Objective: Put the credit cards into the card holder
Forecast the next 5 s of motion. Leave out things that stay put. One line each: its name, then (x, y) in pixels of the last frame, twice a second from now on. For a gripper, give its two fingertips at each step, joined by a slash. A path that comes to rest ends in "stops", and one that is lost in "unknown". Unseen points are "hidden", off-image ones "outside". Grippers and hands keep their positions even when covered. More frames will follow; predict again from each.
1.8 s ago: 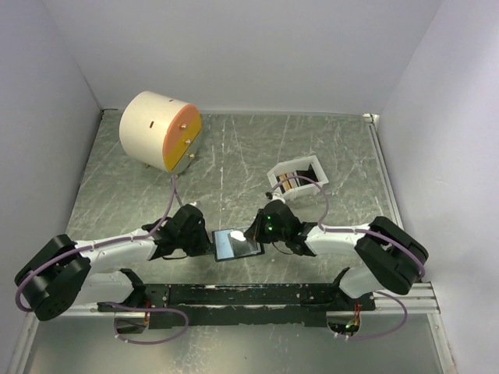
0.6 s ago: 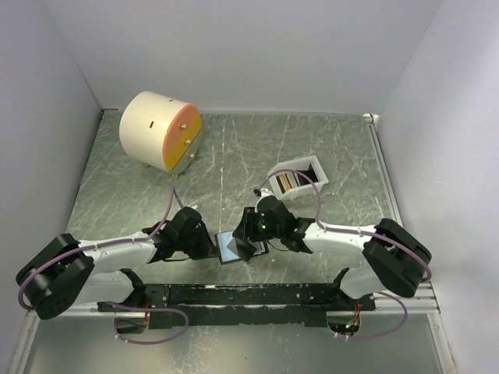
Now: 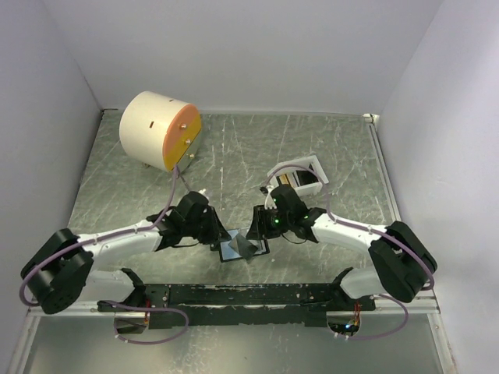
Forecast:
robot's left gripper: (230, 239)/(231, 238) (233, 245)/(233, 245) (233, 245)/(233, 245) (230, 246)/(230, 246) (230, 246)/(230, 246) (230, 246)/(230, 246) (221, 246)/(225, 244) (214, 254)/(215, 253) (218, 255)/(219, 255) (218, 256)/(220, 255) (211, 251)/(218, 247)
robot's right gripper: (247, 237)/(255, 236) (245, 242)/(253, 240) (241, 241)/(248, 240) (252, 244)/(259, 244) (249, 245)/(256, 246) (251, 249)/(252, 249) (250, 248)/(251, 248) (251, 245)/(251, 245) (249, 244)/(250, 244) (246, 245)/(250, 245) (243, 236)/(253, 237)

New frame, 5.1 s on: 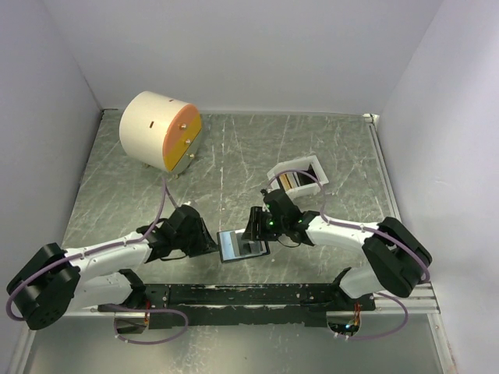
dark gray credit card: (247, 243) (247, 243) (247, 243) (245, 243) (241, 243) (236, 244) (225, 245) stops
robot's left gripper: (210, 250)/(218, 247) (204, 249)/(214, 244) (198, 248)/(210, 244) (200, 248)/(209, 245) (204, 246)/(209, 245) (207, 246)/(208, 246) (205, 246)/(206, 246) (206, 243)/(207, 243) (207, 239)/(207, 238) (205, 240)/(205, 240) (203, 242)/(203, 241)
robot's right gripper: (243, 237)/(253, 238) (239, 239)/(250, 239) (238, 239)/(248, 239) (235, 241)/(246, 241) (231, 242)/(242, 242) (227, 244)/(237, 243) (221, 248)/(230, 246) (235, 245)/(247, 242) (247, 241)/(262, 238) (253, 240)/(259, 238) (245, 244)/(263, 243)

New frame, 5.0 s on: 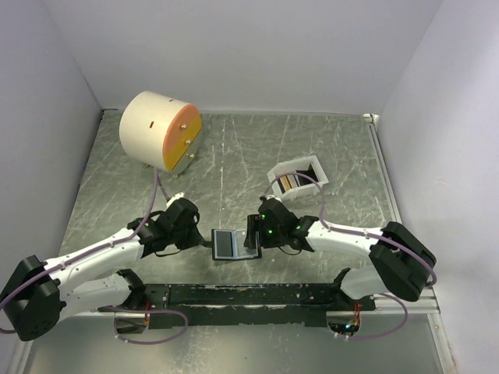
black card holder: (236, 245) (233, 247) (233, 247) (231, 247) stops
robot's left gripper: (203, 241)/(203, 241) (206, 246)/(206, 246) (209, 248)/(209, 248) (213, 246)/(213, 246) (216, 241)/(216, 241) (215, 241)/(215, 241) (215, 243)/(215, 243) (216, 245)/(219, 244) (216, 242)/(223, 239) (216, 237)/(218, 236) (208, 234)/(209, 233)
robot's right gripper: (245, 244)/(263, 243) (239, 241)/(257, 242) (239, 241)/(254, 244) (231, 238)/(244, 239) (224, 243)/(234, 244) (224, 243)/(230, 243) (223, 243)/(230, 242) (224, 243)/(230, 242) (229, 240)/(236, 239) (220, 245)/(227, 244) (210, 242)/(216, 240)

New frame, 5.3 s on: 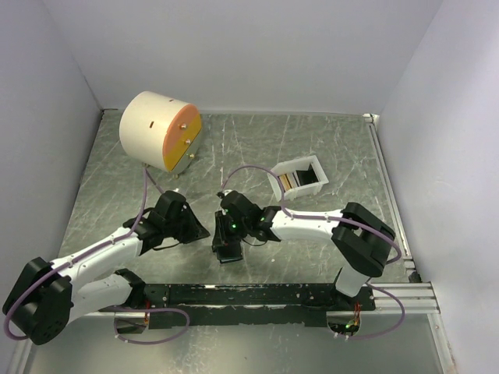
robot's left gripper: (208, 234)/(209, 233) (208, 235)/(209, 235) (214, 234)/(215, 233) (217, 236)/(218, 235) (216, 237)/(218, 236) (216, 235)/(218, 234) (221, 240)/(221, 240) (221, 242)/(221, 242) (221, 239)/(221, 239) (224, 237)/(224, 237) (227, 239)/(227, 239)
robot's right gripper: (213, 243)/(217, 242) (215, 244)/(217, 244) (216, 243)/(217, 242) (220, 242)/(221, 242) (224, 242)/(225, 242) (226, 241)/(227, 240) stops

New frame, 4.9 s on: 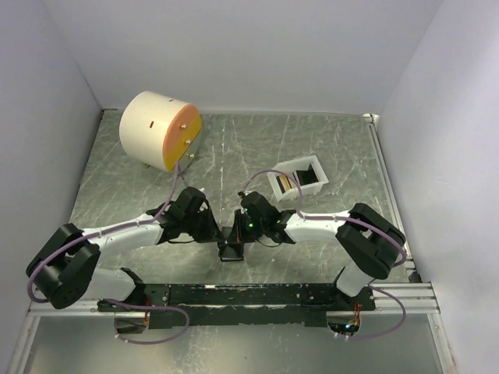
robot's left gripper: (224, 239)/(224, 239) (226, 235)/(227, 234) (230, 228)/(230, 228) (230, 228)/(230, 228) (227, 228)/(229, 227) (226, 231)/(227, 230) (231, 236)/(231, 236) stops

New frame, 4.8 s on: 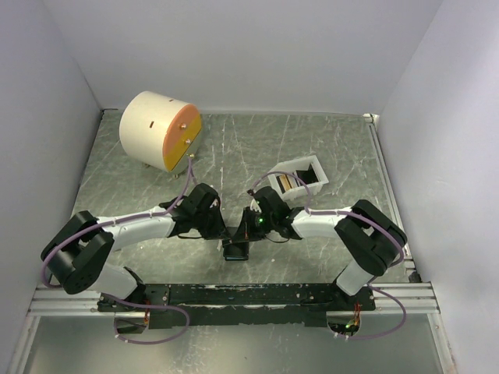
robot's left gripper: (230, 237)/(230, 237) (230, 235)/(230, 235) (229, 236)/(229, 236) (229, 235)/(230, 235) (234, 235)/(234, 235) (235, 239)/(235, 239) (235, 239)/(235, 239) (235, 238)/(235, 238) (221, 218)/(235, 214) (194, 202)/(217, 199) (173, 205)/(192, 203)
robot's right gripper: (233, 240)/(234, 240) (236, 239)/(237, 240) (238, 240)/(238, 241) (238, 240)/(239, 241) (238, 241)/(239, 241) (237, 240)/(238, 241) (237, 241)/(238, 241) (237, 240)/(239, 240) (244, 214)/(255, 214) (262, 198)/(287, 197) (277, 187)/(303, 190)

